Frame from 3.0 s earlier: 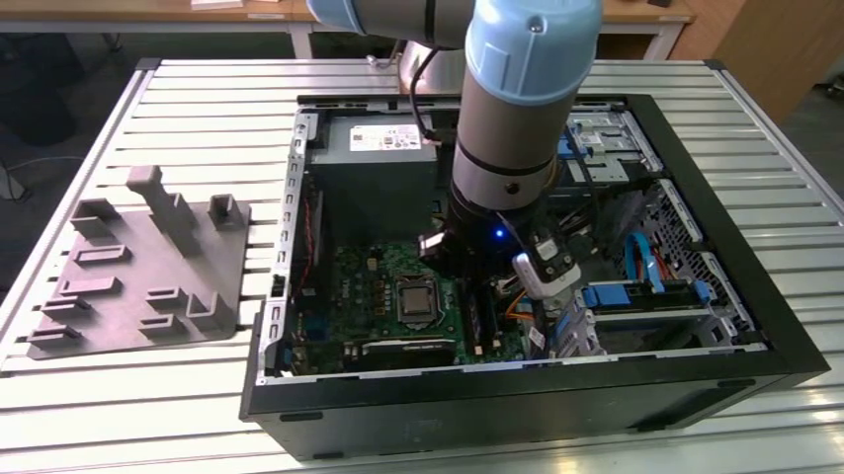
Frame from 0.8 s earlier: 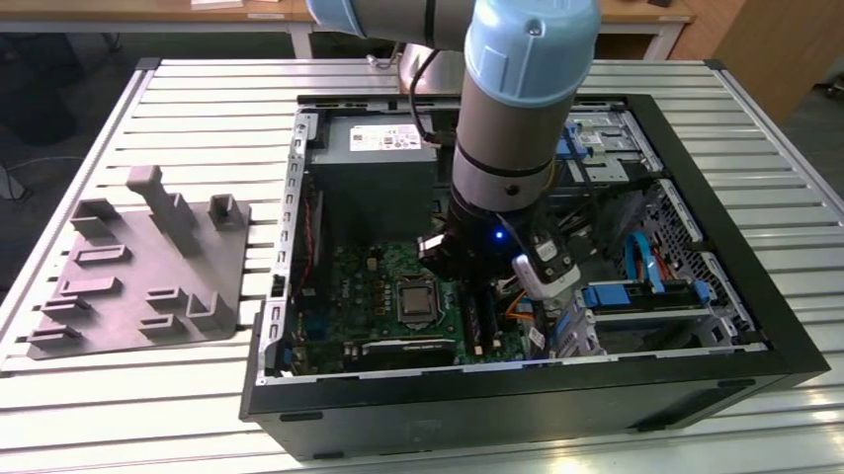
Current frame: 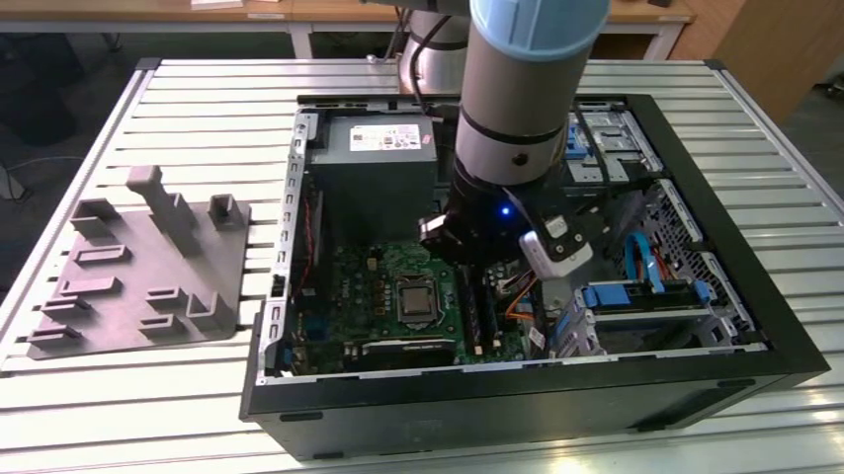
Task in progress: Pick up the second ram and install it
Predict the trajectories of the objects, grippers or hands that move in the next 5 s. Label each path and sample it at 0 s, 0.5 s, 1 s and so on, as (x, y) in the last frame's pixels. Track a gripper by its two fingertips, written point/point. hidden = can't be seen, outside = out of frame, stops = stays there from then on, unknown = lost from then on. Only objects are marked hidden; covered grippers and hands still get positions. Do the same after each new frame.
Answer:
gripper: (483, 279)/(475, 280) (479, 277)/(479, 277) (479, 277)/(479, 277) (479, 277)/(479, 277) (478, 273)/(478, 273) (474, 261)/(474, 261) (471, 252)/(471, 252) (470, 252)/(470, 252) (470, 254)/(469, 254) (470, 250)/(470, 250) (471, 257)/(471, 257)

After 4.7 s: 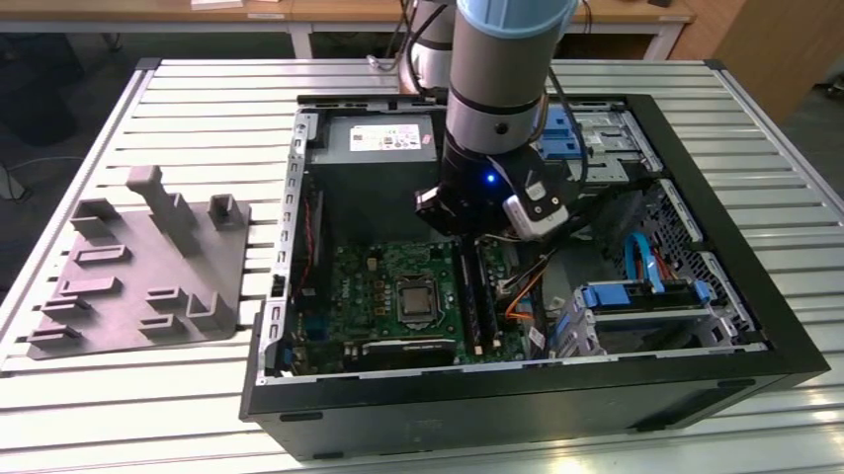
gripper: (470, 250)/(470, 251) (472, 262)/(471, 262) (474, 275)/(473, 275) (475, 288)/(475, 288) (478, 301)/(477, 301) (480, 316)/(480, 316) (481, 321)/(480, 321) (481, 323)/(480, 323) (481, 322)/(481, 322) (482, 317)/(482, 317) (479, 300)/(479, 300)

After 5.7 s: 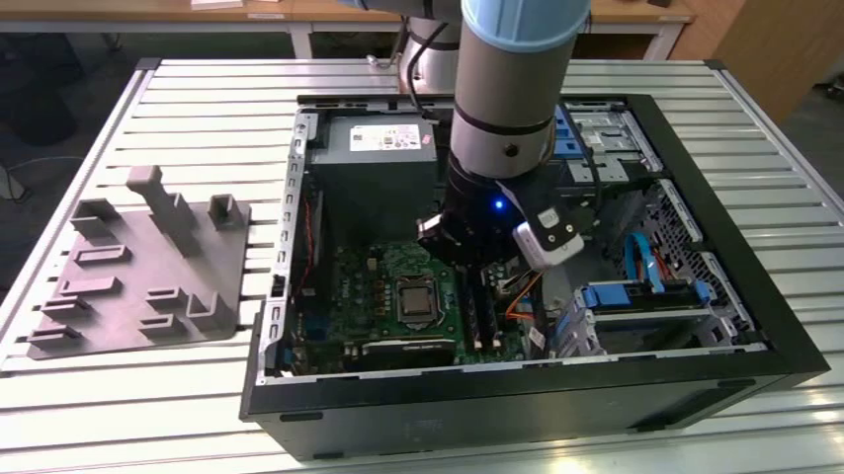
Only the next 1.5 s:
gripper: (476, 283)/(476, 283) (477, 275)/(477, 275) (479, 265)/(479, 265) (480, 265)/(479, 265)

